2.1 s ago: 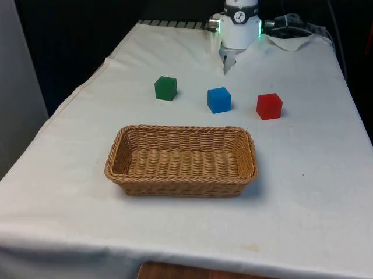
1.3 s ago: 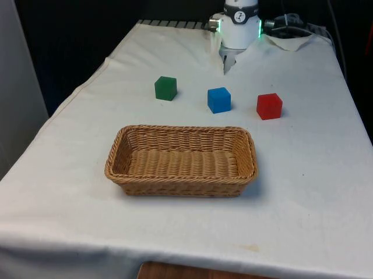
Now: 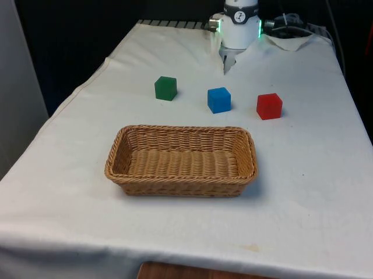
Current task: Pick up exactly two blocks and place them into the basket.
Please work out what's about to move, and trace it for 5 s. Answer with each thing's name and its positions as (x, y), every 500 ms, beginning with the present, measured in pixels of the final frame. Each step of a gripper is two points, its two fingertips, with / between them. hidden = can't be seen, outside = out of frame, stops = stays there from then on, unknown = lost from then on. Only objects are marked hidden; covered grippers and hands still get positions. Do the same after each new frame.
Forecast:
blue cube: (219, 100) (219, 100) (219, 100) (219, 100) (219, 100) (219, 100) (219, 100) (219, 100) (217, 100) (214, 97) (211, 87)
black two-finger gripper: outside (221, 8)/(264, 5) (220, 26)/(261, 22) (219, 44)/(257, 39) (216, 60)/(253, 56) (211, 75)/(245, 73) (206, 87)/(239, 87) (201, 98)/(233, 99) (202, 102)/(228, 99) (202, 100)/(224, 94) (199, 91)/(222, 83)

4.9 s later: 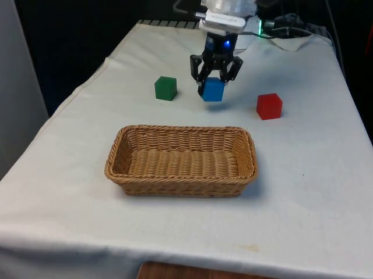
blue cube: (212, 90) (208, 78) (203, 71) (199, 70) (196, 70) (196, 73) (199, 85) (200, 97) (199, 100) (197, 97) (194, 106)
black two-finger gripper: (200, 94)/(223, 85) (196, 83)/(219, 74) (190, 75)/(214, 66) (187, 74)/(212, 66) (183, 74)/(209, 66) (182, 78)/(208, 71) (185, 90)/(210, 87) (187, 101)/(211, 103) (186, 104)/(211, 106) (184, 102)/(209, 105) (181, 110)/(207, 113)

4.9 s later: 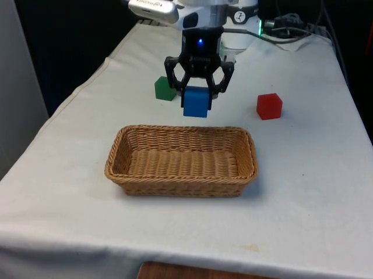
blue cube: (196, 102) (187, 123) (177, 144) (173, 151) stops
black two-finger gripper: (182, 106)/(209, 109) (173, 127)/(200, 130) (163, 147)/(190, 151) (154, 147)/(193, 153) (152, 140)/(195, 146) (161, 123)/(205, 128) (173, 103)/(217, 107) (192, 96)/(237, 99) (214, 89)/(259, 90) (235, 81)/(280, 82) (253, 74)/(299, 74)

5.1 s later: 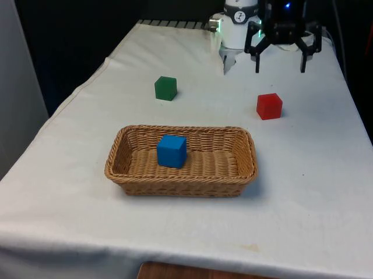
red cube: (269, 106) (269, 106) (269, 106) (269, 106) (269, 106) (269, 106) (269, 106) (269, 106) (270, 107) (271, 100) (274, 90)
black two-finger gripper: (257, 72)/(302, 72) (271, 65)/(315, 64) (270, 69)/(312, 67) (270, 75)/(309, 71) (269, 81)/(305, 77) (263, 88)/(298, 84) (257, 95)/(290, 91) (254, 105)/(287, 102) (256, 111)/(281, 104) (260, 106)/(281, 96) (262, 95)/(284, 84)

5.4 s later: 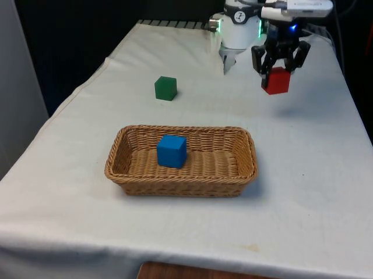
red cube: (276, 81) (275, 66) (273, 58) (269, 60) (260, 72) (250, 89) (241, 104) (232, 120) (218, 133) (209, 149) (206, 157)
black two-finger gripper: (264, 87)/(287, 74) (262, 72)/(286, 60) (259, 65)/(285, 52) (255, 66)/(281, 54) (245, 78)/(273, 69) (235, 93)/(263, 88) (227, 110)/(255, 110) (217, 125)/(245, 126) (203, 138)/(231, 141) (194, 147)/(225, 150) (191, 142)/(227, 146)

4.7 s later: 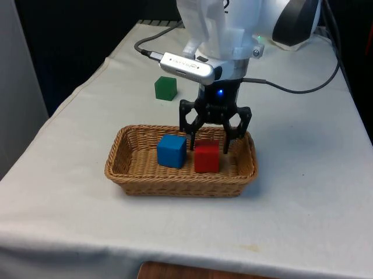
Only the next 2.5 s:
black two-finger gripper: (192, 149)/(225, 153) (190, 137)/(229, 141) (189, 124)/(233, 130) (190, 107)/(235, 112) (192, 91)/(237, 95) (193, 78)/(237, 82)

